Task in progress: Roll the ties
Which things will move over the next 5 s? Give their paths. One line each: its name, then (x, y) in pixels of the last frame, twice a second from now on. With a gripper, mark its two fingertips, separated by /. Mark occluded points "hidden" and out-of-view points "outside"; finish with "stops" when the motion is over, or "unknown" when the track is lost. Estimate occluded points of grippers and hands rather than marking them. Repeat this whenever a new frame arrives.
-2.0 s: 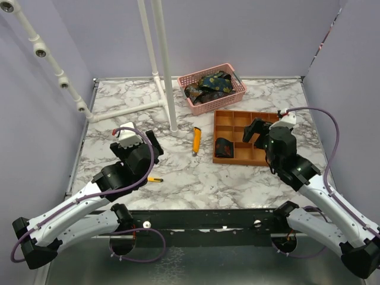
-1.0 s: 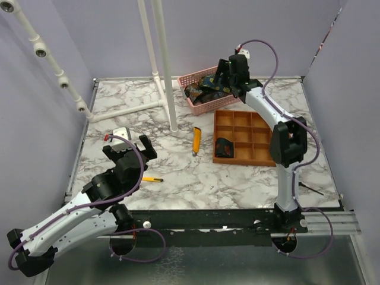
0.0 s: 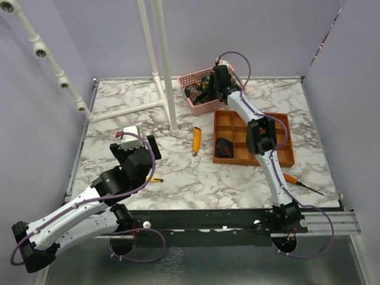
blue tie with yellow flowers: (214, 82) (216, 66) (215, 94) (214, 137) (213, 180) (210, 182) (207, 182) (224, 178) (236, 181) (242, 181) (237, 183)
robot's left gripper: (129, 146)/(152, 142) (127, 146)/(151, 141) (122, 146)/(145, 140) (120, 147)/(143, 140) (119, 147)/(141, 140) (118, 148)/(140, 140) (126, 147)/(148, 142) (176, 181)/(194, 185) (208, 212)/(227, 227) (213, 216)/(226, 227) (177, 185)/(183, 185)
robot's right gripper: (211, 89)/(215, 89) (216, 73)/(216, 73) (224, 38)/(224, 38) (240, 75)/(240, 75) (214, 139)/(214, 139) (178, 153)/(178, 153) (219, 145)/(219, 145) (255, 149)/(255, 149) (256, 140)/(273, 152) (250, 142)/(267, 152) (244, 148)/(261, 156)

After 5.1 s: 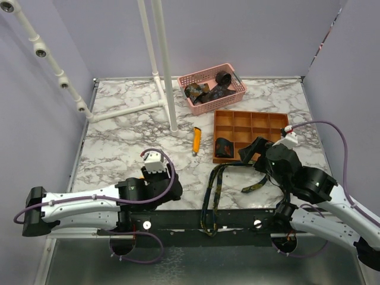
blue tie with yellow flowers: (235, 183) (237, 183) (236, 180) (227, 172) (221, 172) stops
robot's left gripper: (162, 177)/(177, 176) (197, 209)/(218, 220) (198, 217)/(213, 224) (177, 184)/(178, 184) (143, 169)/(157, 166) (144, 158)/(165, 152) (147, 163)/(167, 158) (147, 163)/(167, 158) (144, 178)/(163, 171) (138, 177)/(156, 168) (143, 167)/(160, 160)
robot's right gripper: (240, 150)/(258, 157) (230, 150)/(250, 155) (231, 152)/(250, 156) (230, 157)/(249, 161) (231, 159)/(250, 163) (247, 145)/(264, 153) (252, 142)/(264, 149) (264, 122)/(277, 131) (226, 169)/(239, 169) (217, 172)/(230, 172) (230, 172)/(246, 176)

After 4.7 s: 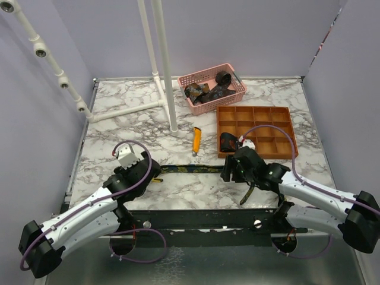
blue tie with yellow flowers: (222, 172) (222, 172) (222, 172) (224, 172) (226, 172) (226, 172) (226, 172) (223, 173) (220, 182) (218, 190) (217, 189)
robot's left gripper: (135, 174)/(152, 164) (161, 174)/(179, 172) (175, 171)/(188, 170) (178, 169)/(181, 168) (177, 169)/(177, 169) (170, 171)/(177, 170) (148, 173)/(166, 164) (135, 170)/(151, 157) (130, 163)/(147, 151) (134, 160)/(152, 149) (135, 165)/(154, 156)
robot's right gripper: (222, 174)/(235, 174) (236, 171)/(252, 177) (237, 183)/(253, 188) (251, 186)/(263, 191) (270, 161)/(277, 165) (219, 168)/(235, 166) (192, 166)/(208, 157) (186, 177)/(195, 164) (188, 194)/(188, 193) (198, 203)/(199, 202) (194, 177)/(203, 171)

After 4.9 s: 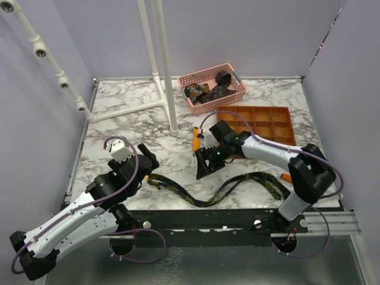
small yellow utility knife: (151, 182) (151, 182) (150, 185) (145, 193) (140, 200) stops
robot's left gripper: (134, 165)/(153, 155) (134, 165)/(153, 154) (124, 160)/(144, 149) (122, 162)/(141, 151) (119, 164)/(138, 151) (122, 166)/(142, 154) (123, 165)/(142, 153) (120, 163)/(139, 151) (121, 163)/(140, 151) (122, 165)/(141, 153) (154, 174)/(155, 174)
robot's right gripper: (197, 179)/(206, 175) (181, 196)/(191, 183) (166, 183)/(168, 180) (151, 202)/(151, 202) (155, 181)/(159, 177) (165, 178)/(173, 168) (146, 178)/(155, 163) (148, 189)/(148, 188) (150, 192)/(150, 191) (149, 174)/(158, 163) (191, 162)/(208, 152)

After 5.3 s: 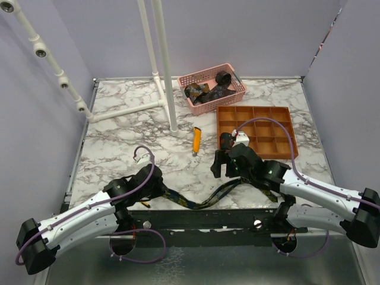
blue tie with yellow flowers: (217, 192) (218, 191) (223, 187) (222, 181) (231, 176) (230, 175) (229, 187) (229, 186) (240, 187) (251, 187) (255, 189)
robot's left gripper: (167, 188)/(167, 188) (179, 193)/(179, 193) (173, 182)/(173, 182) (175, 169)/(175, 169) (174, 163)/(174, 163) (170, 167)/(170, 167) (156, 169)/(169, 164) (143, 164)/(156, 157) (143, 166)/(157, 158) (144, 173)/(156, 166) (141, 170)/(152, 162)
robot's right gripper: (212, 168)/(230, 165) (238, 168)/(254, 173) (238, 175)/(245, 178) (235, 164)/(245, 166) (232, 174)/(241, 174) (225, 177)/(233, 177) (218, 178)/(228, 178) (195, 184)/(202, 182) (220, 181)/(231, 181) (185, 169)/(195, 166) (172, 177)/(179, 172)

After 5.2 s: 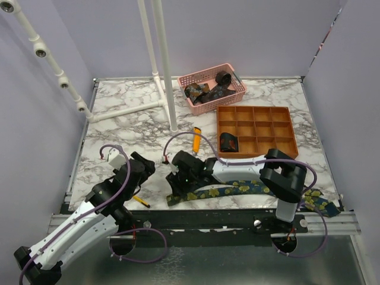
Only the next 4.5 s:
blue tie with yellow flowers: (256, 190) (239, 198) (244, 193) (251, 186) (252, 185) (255, 184) (259, 184) stops
robot's left gripper: (141, 171)/(152, 162) (142, 172)/(153, 164) (155, 178)/(165, 173) (166, 179)/(175, 177) (186, 179)/(197, 181) (181, 181)/(187, 182) (177, 181)/(183, 181) (173, 180)/(179, 180) (169, 177)/(180, 176) (169, 173)/(181, 171)
robot's right gripper: (174, 196)/(179, 189) (186, 191)/(197, 183) (213, 186)/(222, 186) (227, 170)/(238, 173) (224, 173)/(232, 174) (221, 186)/(232, 184) (230, 184)/(230, 184) (226, 174)/(226, 174) (226, 173)/(237, 172) (224, 174)/(231, 174)

